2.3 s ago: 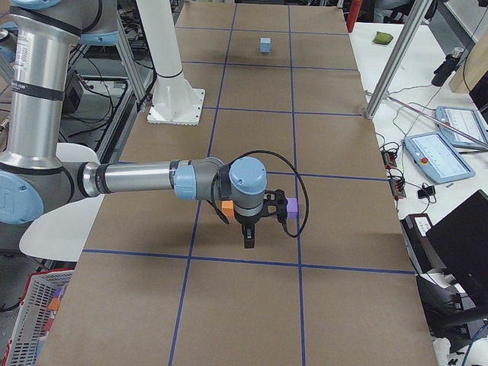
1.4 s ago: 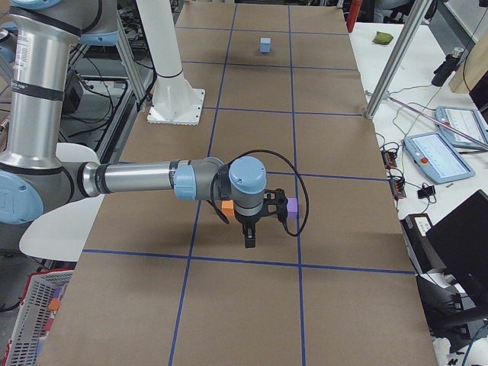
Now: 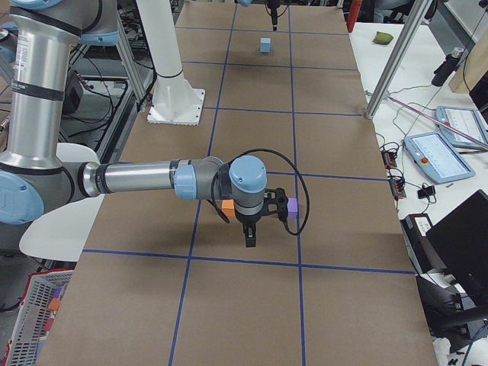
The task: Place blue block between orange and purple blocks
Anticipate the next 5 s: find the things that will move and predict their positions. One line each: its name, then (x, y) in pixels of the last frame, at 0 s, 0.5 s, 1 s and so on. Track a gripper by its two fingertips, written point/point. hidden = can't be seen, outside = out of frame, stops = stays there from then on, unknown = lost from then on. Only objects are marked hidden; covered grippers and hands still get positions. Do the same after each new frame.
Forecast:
light blue block: (265, 45) (265, 45) (265, 45) (266, 45) (267, 43) (269, 41) (272, 48) (273, 65) (272, 88) (270, 101) (269, 106)
robot's left gripper: (273, 24)/(274, 31) (268, 33)/(268, 41) (265, 37)/(265, 45) (264, 40)/(263, 48) (263, 43)/(263, 49) (266, 39)/(266, 45) (273, 41)/(273, 47) (270, 64)/(270, 69) (269, 89)/(269, 96) (268, 101)/(267, 109) (268, 101)/(267, 111)
robot's right gripper: (248, 215)/(250, 242) (248, 216)/(250, 242) (248, 216)/(250, 242) (248, 216)/(250, 243) (247, 216)/(250, 243) (252, 212)/(256, 238) (255, 213)/(258, 239) (257, 211)/(260, 238) (258, 210)/(261, 236) (262, 204)/(266, 230) (273, 189)/(277, 215)

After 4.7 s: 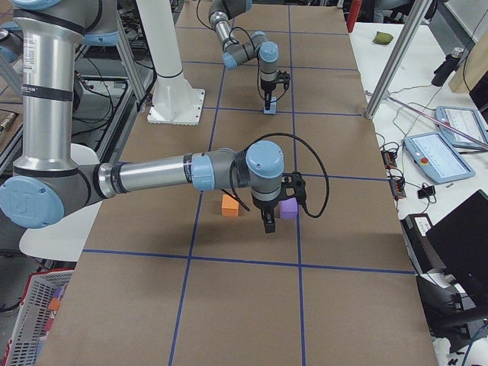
light blue block: (269, 106) (269, 106) (269, 106) (269, 106) (269, 106) (269, 106) (270, 106) (271, 105) (272, 104) (273, 108) (275, 134)
robot's left gripper: (268, 102)/(267, 110) (268, 98)/(267, 110) (274, 85)/(274, 95) (289, 59)/(287, 69) (292, 32)/(288, 42) (288, 12)/(286, 22) (289, 10)/(288, 20) (289, 9)/(289, 19) (290, 9)/(289, 19) (289, 8)/(289, 18) (289, 2)/(287, 11)
robot's right gripper: (265, 200)/(269, 226) (278, 182)/(282, 207) (288, 153)/(291, 176) (289, 109)/(290, 128) (279, 89)/(279, 104) (277, 86)/(278, 98) (273, 93)/(274, 104) (269, 99)/(269, 109) (268, 103)/(269, 112) (272, 99)/(272, 106) (274, 110)/(276, 119)

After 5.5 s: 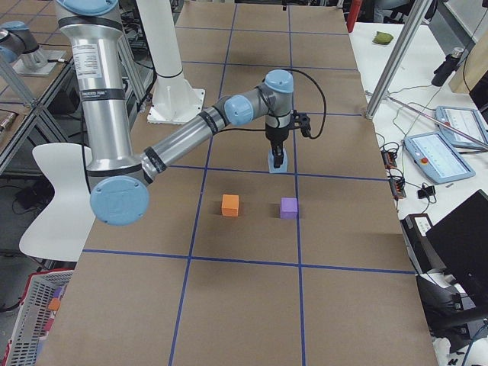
light blue block: (278, 162) (269, 185) (263, 201) (264, 202) (263, 203) (260, 205) (258, 207) (258, 207) (258, 207) hidden hidden
robot's left gripper: (286, 2)/(284, 10) (286, 2)/(283, 10) (287, 2)/(284, 11) (287, 2)/(284, 11) (287, 2)/(284, 11) (287, 2)/(284, 10) (287, 2)/(284, 10) (287, 2)/(284, 10) outside/(284, 7) outside/(278, 1) outside
robot's right gripper: (275, 156)/(277, 167) (269, 187)/(270, 199) (259, 195)/(259, 207) (261, 195)/(261, 206) (262, 198)/(262, 210) (259, 200)/(259, 211) (260, 194)/(260, 212) (263, 182)/(264, 200) (270, 190)/(272, 212) (257, 227)/(260, 254) (252, 231)/(253, 258)

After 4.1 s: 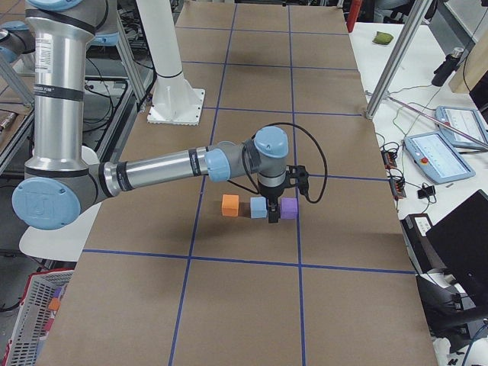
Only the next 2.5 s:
robot's left gripper: outside/(283, 6) outside/(276, 1) outside stops
robot's right gripper: (270, 199)/(272, 222) (254, 230)/(256, 257) (254, 228)/(254, 255) (258, 217)/(257, 244) stops

